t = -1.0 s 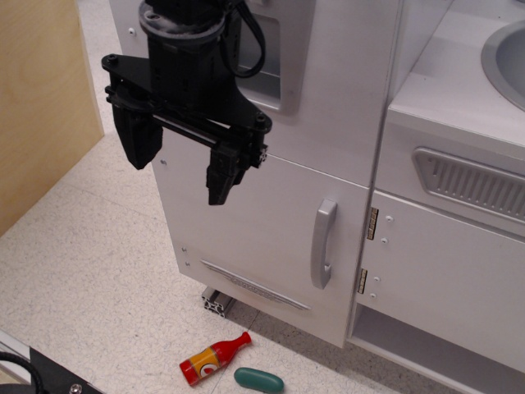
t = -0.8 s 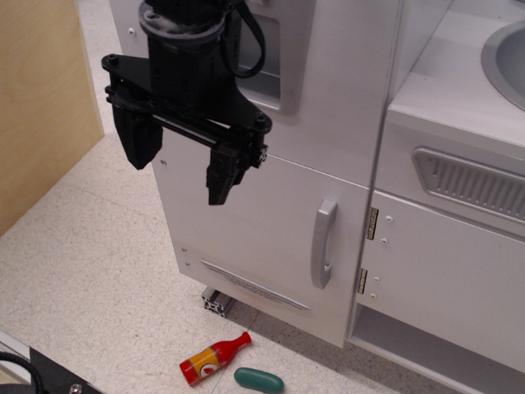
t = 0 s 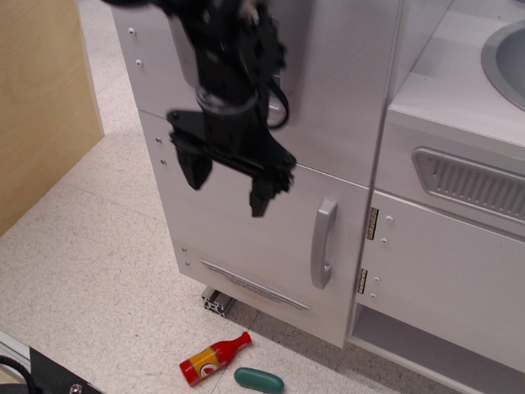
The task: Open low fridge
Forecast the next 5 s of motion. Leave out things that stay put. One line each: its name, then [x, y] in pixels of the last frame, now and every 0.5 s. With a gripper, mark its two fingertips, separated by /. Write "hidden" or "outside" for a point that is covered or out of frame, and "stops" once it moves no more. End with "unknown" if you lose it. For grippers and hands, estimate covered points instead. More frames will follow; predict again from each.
white fridge door with gray handle: [256, 231] [256, 231] [256, 231] [256, 232] [254, 234] [241, 248] [238, 250] [238, 250] [238, 250] [200, 264] [142, 282]
black robot gripper: [196, 189]/[258, 217] [242, 211]/[301, 236] [281, 223]/[338, 246] [294, 232]/[335, 250] [302, 241]/[322, 251] [248, 246]/[275, 262] [208, 194]/[268, 220] [256, 182]/[316, 201] [291, 204]/[349, 231] [246, 224]/[300, 252] [180, 241]/[233, 272]

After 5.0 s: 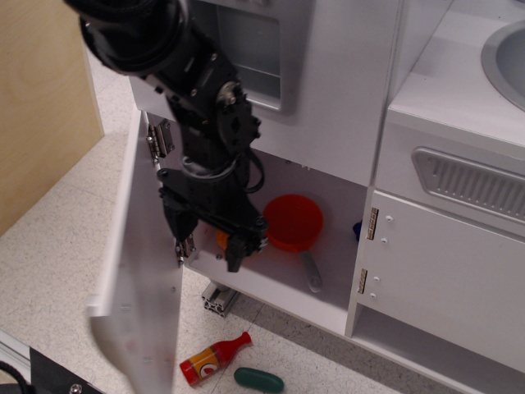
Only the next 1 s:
white fridge door with gray handle: [142, 282] [102, 271] [91, 268]
black robot gripper: [180, 241]/[233, 272] [116, 223]/[164, 254] [80, 213]/[125, 243]

